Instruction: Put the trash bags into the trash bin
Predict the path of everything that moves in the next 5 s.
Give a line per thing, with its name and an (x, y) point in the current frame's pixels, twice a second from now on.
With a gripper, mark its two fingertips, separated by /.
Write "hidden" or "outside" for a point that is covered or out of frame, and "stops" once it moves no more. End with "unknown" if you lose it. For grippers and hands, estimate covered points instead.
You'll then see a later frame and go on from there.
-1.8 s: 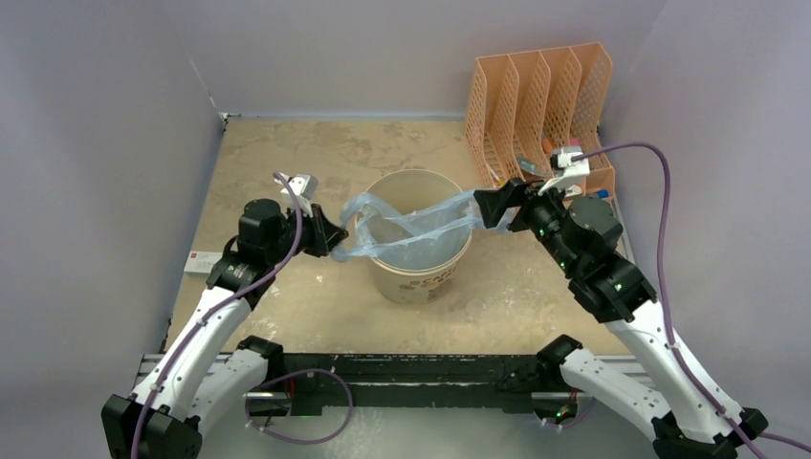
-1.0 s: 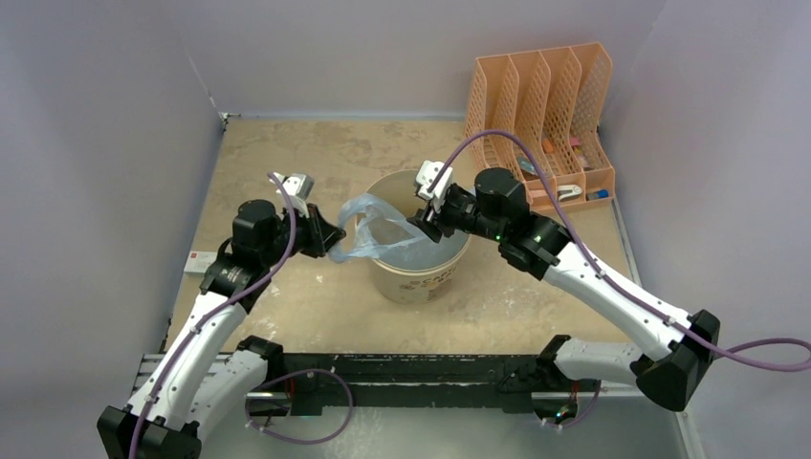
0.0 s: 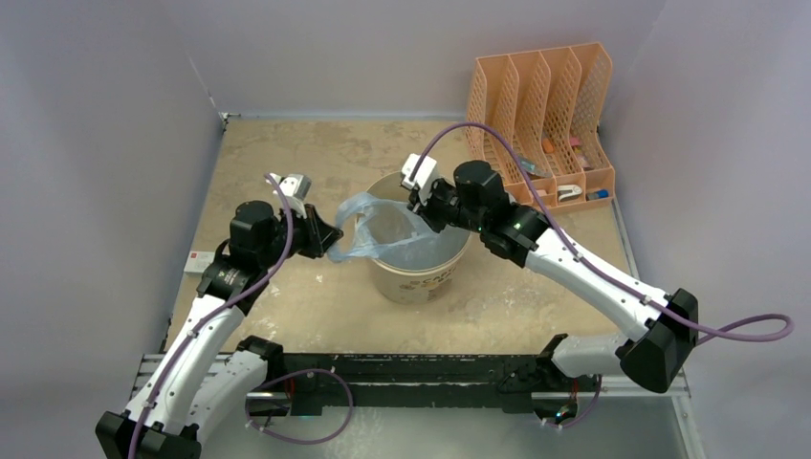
translucent blue trash bag: (405, 233) (407, 226) (408, 224) (407, 222) (407, 220) (408, 219) (409, 218) (412, 216) stops
robot's left gripper: (340, 231)/(342, 231) (330, 225)/(333, 226) (311, 192)/(342, 211) (350, 183)/(365, 205) (355, 187)/(356, 188) (353, 179)/(354, 180) (356, 192)/(357, 193) (356, 198)/(358, 199) stops
robot's right gripper: (409, 204)/(409, 204) (415, 177)/(415, 177) (416, 172)/(416, 172) (412, 171)/(412, 171) (414, 168)/(414, 168) (411, 161)/(411, 161) (410, 159)/(419, 155) (425, 150)/(447, 144) (442, 177)/(461, 168) (455, 171)/(456, 171) (456, 178)/(458, 178)

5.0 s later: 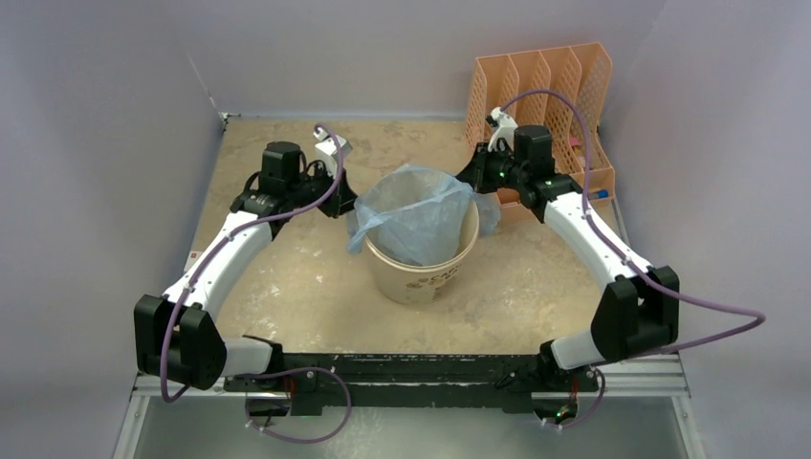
robot's left gripper: (362, 201)/(363, 202) (360, 194)/(361, 194) (356, 194)/(357, 194) (358, 201)/(359, 201) (358, 224)/(359, 224) (323, 203)/(350, 206) (299, 199)/(332, 206) (324, 221)/(350, 237) (347, 247)/(349, 248) stops
robot's right gripper: (455, 179)/(457, 179) (452, 170)/(452, 170) (447, 180)/(447, 180) (449, 181)/(449, 181) (454, 199)/(455, 199) (486, 169)/(503, 169) (470, 183)/(488, 167) (467, 194)/(476, 184) (472, 213)/(472, 213) (469, 204)/(476, 194) (432, 197)/(437, 180)

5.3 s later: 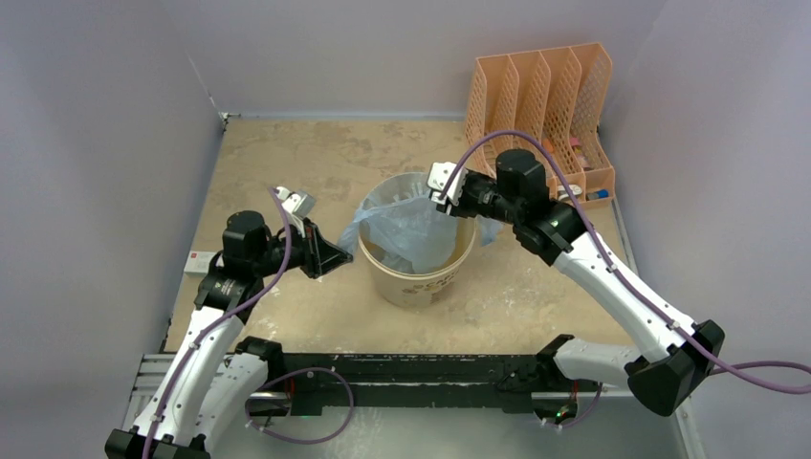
robot's left gripper: (350, 254)/(352, 255) (350, 254)/(352, 256) (351, 254)/(353, 256) (352, 261)/(354, 262) (354, 262)/(355, 263) (354, 261)/(356, 262) (358, 269)/(360, 270) (356, 269)/(360, 270) (347, 275)/(357, 275) (333, 268)/(345, 265) (339, 273)/(348, 270)
robot's right gripper: (435, 193)/(439, 178) (434, 191)/(434, 191) (438, 236)/(438, 236) (443, 262)/(443, 262) (442, 274)/(442, 274) (443, 275)/(443, 275) (443, 288)/(443, 288) (443, 286)/(443, 286) (443, 285)/(443, 285) (443, 279)/(443, 279) (451, 290)/(450, 273)

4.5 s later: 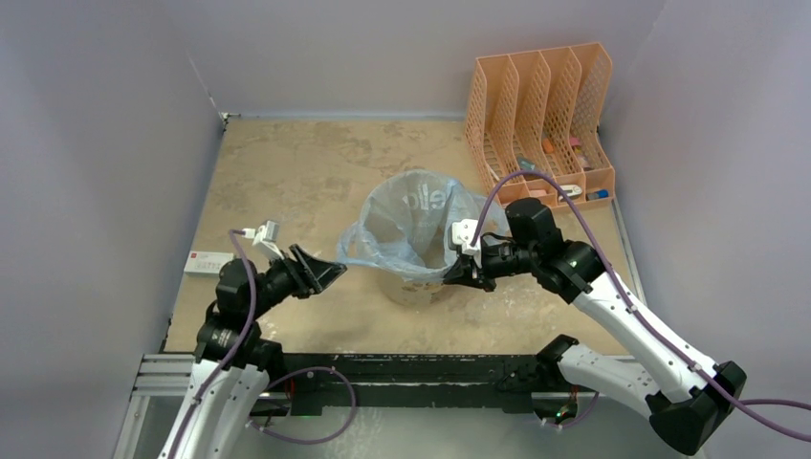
robot's left gripper: (332, 268)/(344, 266) (340, 273)/(348, 270) (351, 274)/(356, 267) (357, 274)/(361, 262) (359, 269)/(362, 258) (373, 290)/(379, 282) (367, 296)/(373, 291) (363, 297)/(366, 287) (368, 276)/(371, 262) (373, 277)/(378, 266) (372, 281)/(381, 272)
robot's right gripper: (443, 279)/(443, 279) (452, 291)/(451, 272) (492, 230)/(518, 226) (494, 227)/(515, 244) (496, 228)/(516, 245) (486, 238)/(507, 255) (486, 243)/(507, 257) (480, 250)/(497, 263) stops

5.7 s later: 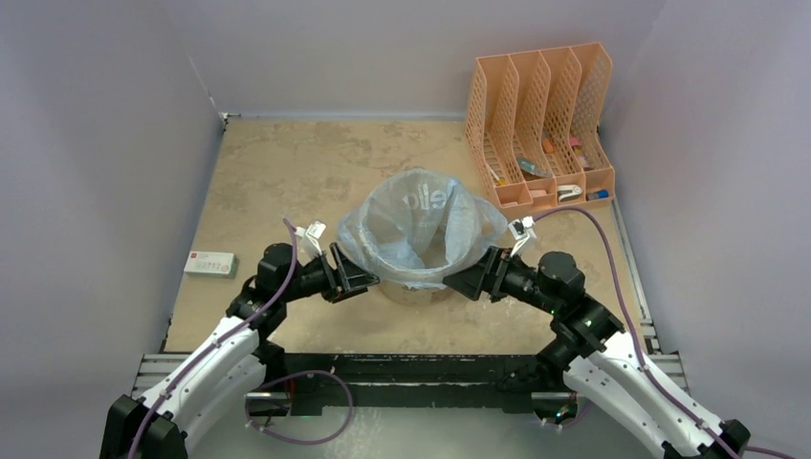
robot's left gripper: (367, 286)/(378, 278) (362, 285)/(374, 277) (347, 281)/(362, 273) (325, 274)/(344, 263) (315, 273)/(343, 260) (315, 261)/(346, 248) (329, 250)/(352, 236) (345, 269)/(354, 264) (346, 261)/(354, 258) (356, 264)/(364, 260) (360, 275)/(367, 271)
robot's right gripper: (444, 278)/(461, 276) (443, 271)/(462, 276) (459, 268)/(478, 274) (486, 217)/(512, 232) (480, 206)/(506, 218) (475, 210)/(503, 220) (469, 216)/(488, 223) (466, 256)/(477, 259) (473, 235)/(493, 241) (466, 265)/(477, 270) (463, 264)/(475, 270)

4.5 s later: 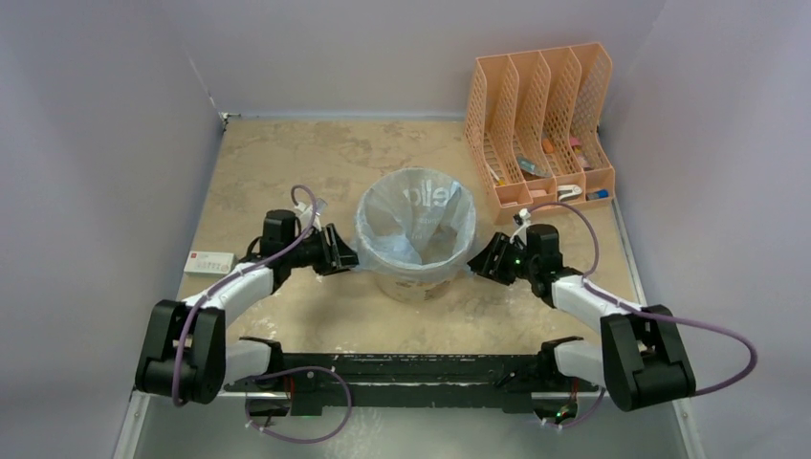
robot's right gripper: (466, 265)/(477, 270) (463, 264)/(476, 270) (476, 239)/(493, 248) (468, 265)/(478, 271) (480, 234)/(497, 242) (437, 183)/(451, 179) (392, 223)/(409, 212) (389, 233)/(409, 221) (389, 230)/(422, 211) (392, 239)/(408, 229) (392, 250)/(410, 238)

